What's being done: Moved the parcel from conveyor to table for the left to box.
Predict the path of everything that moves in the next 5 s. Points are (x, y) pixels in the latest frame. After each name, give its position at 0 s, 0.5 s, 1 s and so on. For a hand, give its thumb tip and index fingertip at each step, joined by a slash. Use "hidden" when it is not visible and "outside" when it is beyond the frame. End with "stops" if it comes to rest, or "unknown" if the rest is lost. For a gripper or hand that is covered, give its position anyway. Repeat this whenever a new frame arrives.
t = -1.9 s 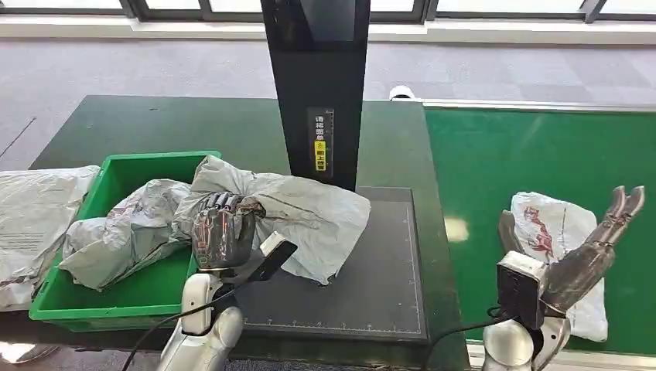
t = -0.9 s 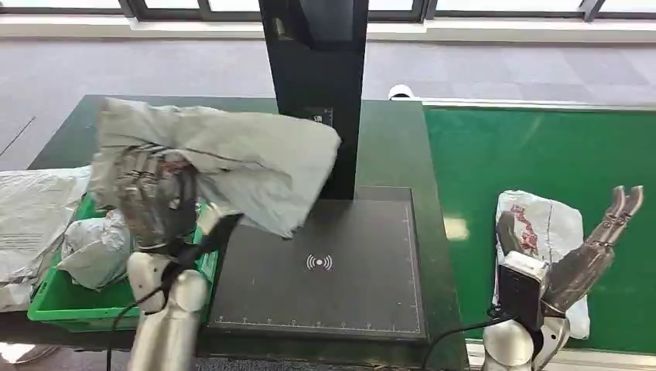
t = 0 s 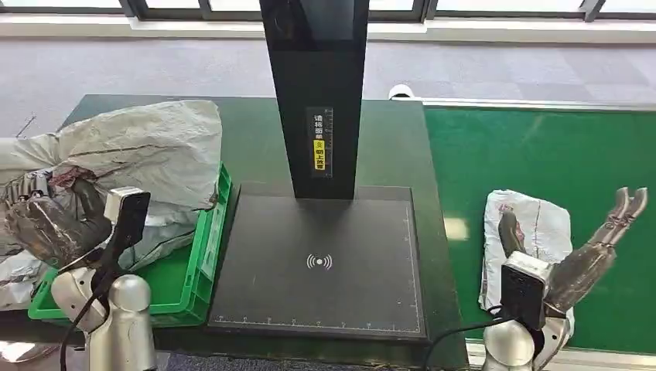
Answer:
large grey plastic parcel: (115, 166) (138, 188) (147, 196) (146, 197) (144, 198) (144, 199) (144, 198) (99, 227) (54, 258) (53, 262) (51, 264)
small white parcel with red print: (527, 261) (519, 260) (511, 259) (504, 258) (499, 258) (495, 258) (491, 257) (486, 257) (481, 256) (475, 256) (469, 257)
left robot hand: (79, 181)/(47, 176) (107, 193)/(82, 190) (113, 199)/(90, 196) (111, 201)/(88, 198) (107, 204)/(84, 199) (106, 205)/(82, 200) (106, 205)/(82, 200) (60, 239)/(41, 235) (11, 276)/(0, 271) (3, 281)/(0, 267) (29, 260)/(28, 228)
right robot hand: (508, 213)/(623, 189) (513, 213)/(631, 190) (516, 212)/(636, 191) (517, 212)/(637, 191) (517, 212)/(637, 191) (517, 212)/(637, 191) (517, 212)/(637, 191) (518, 212)/(639, 192) (520, 212)/(643, 194) (523, 213)/(646, 196) (519, 215)/(634, 199)

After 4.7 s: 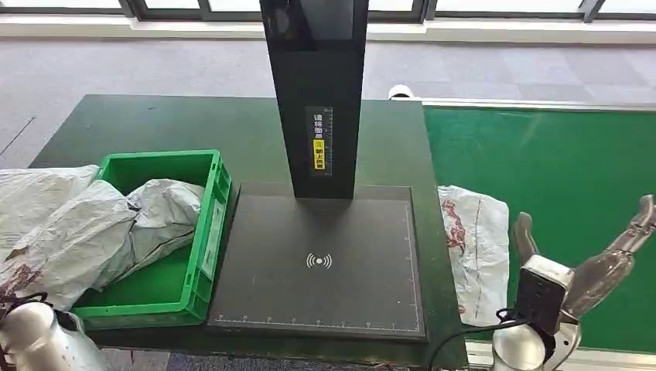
small white parcel with red print: (473, 256) (467, 257) (464, 257) (463, 257) (463, 257) (462, 257) (462, 257) (461, 257) stops
left robot hand: (0, 282)/(0, 264) (48, 245)/(46, 203) (96, 225)/(90, 164) (138, 231)/(126, 162) (154, 235)/(142, 166) (163, 237)/(152, 168) (176, 236)/(165, 171) (189, 232)/(180, 172) (195, 232)/(186, 173) stops
right robot hand: (524, 213)/(648, 197) (516, 217)/(625, 200) (506, 221)/(601, 201) (492, 228)/(572, 202) (484, 238)/(543, 218) (479, 244)/(525, 229) (467, 254)/(508, 243) (462, 258)/(500, 251) (460, 258)/(497, 251) (461, 260)/(484, 257) (461, 261)/(478, 259)

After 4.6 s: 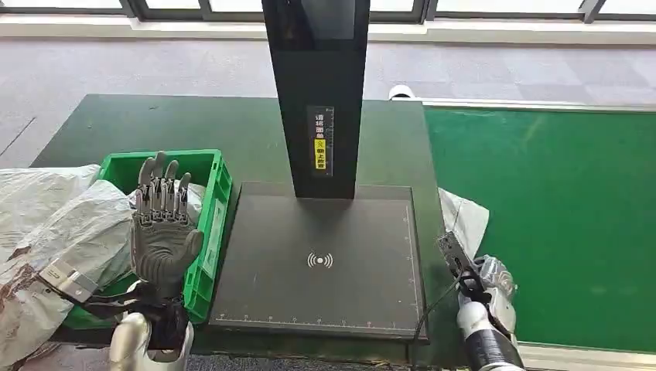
small white parcel with red print: (456, 257) (456, 258) (472, 229) (497, 180) (494, 153) (399, 201) (390, 210) (387, 220) (379, 248) (366, 252) (364, 252)
left robot hand: (197, 232)/(188, 173) (195, 229)/(185, 172) (197, 228)/(187, 170) (200, 226)/(190, 167) (204, 225)/(194, 163) (206, 224)/(197, 161) (207, 225)/(198, 163) (207, 226)/(199, 163) (210, 229)/(201, 165) stops
right robot hand: (461, 260)/(481, 258) (461, 261)/(478, 259) (477, 247)/(493, 242) (506, 222)/(521, 214) (513, 205)/(525, 192) (444, 215)/(446, 199) (421, 222)/(420, 207) (411, 228)/(409, 213) (385, 241)/(381, 224) (371, 250)/(363, 236) (369, 252)/(362, 239)

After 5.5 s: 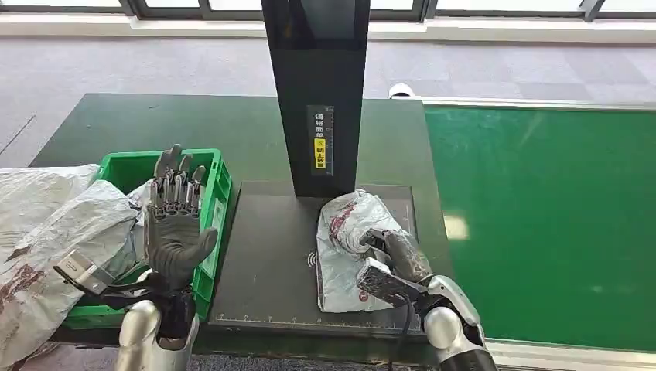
small white parcel with red print: (363, 252) (363, 252) (363, 252) (350, 258) (347, 259) (347, 259) (379, 256) (414, 252) stops
left robot hand: (212, 231)/(202, 166) (211, 230)/(201, 166) (211, 230)/(201, 166) (215, 227)/(203, 167) (217, 226)/(204, 167) (217, 225)/(204, 166) (218, 223)/(202, 166) (218, 221)/(200, 165) (218, 220)/(200, 165) (240, 223)/(217, 164) (294, 231)/(260, 161)
right robot hand: (368, 252)/(361, 240) (368, 252)/(361, 240) (368, 252)/(361, 240) (358, 267)/(363, 230) (356, 268)/(368, 215) (358, 266)/(372, 199) (379, 246)/(412, 181) (403, 224)/(455, 165) (404, 223)/(458, 164) (429, 214)/(503, 165) (491, 197)/(611, 169)

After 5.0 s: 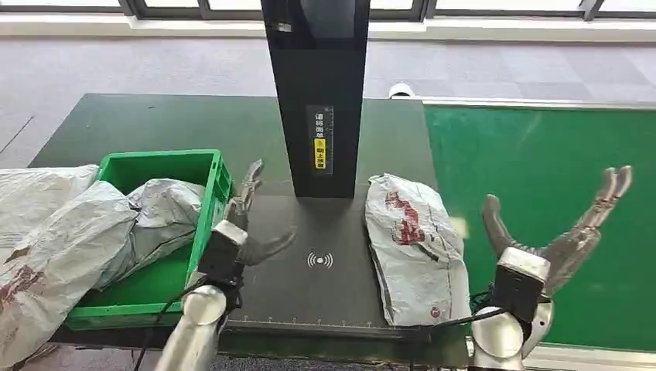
left robot hand: (294, 231)/(260, 161) (342, 270)/(329, 210) (352, 270)/(347, 213) (358, 265)/(354, 201) (370, 262)/(372, 195) (376, 262)/(380, 194) (378, 263)/(381, 194) (379, 263)/(382, 194) (379, 263)/(382, 195) (395, 299)/(420, 236) (401, 315)/(433, 256)
right robot hand: (491, 197)/(611, 169) (539, 201)/(654, 225) (539, 202)/(654, 229) (537, 203)/(654, 223) (535, 203)/(654, 218) (533, 203)/(654, 216) (532, 203)/(653, 215) (532, 203)/(653, 215) (532, 203)/(653, 215) (547, 204)/(654, 228) (557, 203)/(654, 236)

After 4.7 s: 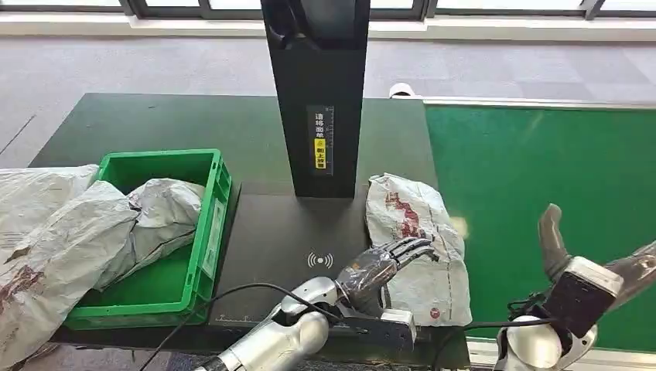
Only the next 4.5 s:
small white parcel with red print: (417, 252) (418, 252) (419, 253) (419, 253) (425, 262) (428, 279) (428, 279) (360, 232) (291, 184) (236, 147)
left robot hand: (402, 314)/(436, 252) (401, 316)/(431, 259) (400, 318)/(427, 265) (400, 321)/(422, 272) (408, 322)/(419, 304) (413, 320)/(425, 302) (413, 320)/(420, 305) (335, 269)/(333, 252) (257, 218)/(246, 199) (195, 177)/(176, 156)
right robot hand: (554, 205)/(654, 234) (559, 202)/(654, 238) (564, 200)/(654, 242) (570, 197)/(654, 246) (569, 196)/(654, 246) (569, 196)/(654, 246) (569, 196)/(654, 246) (565, 196)/(654, 242) (562, 197)/(654, 237) (559, 198)/(654, 234)

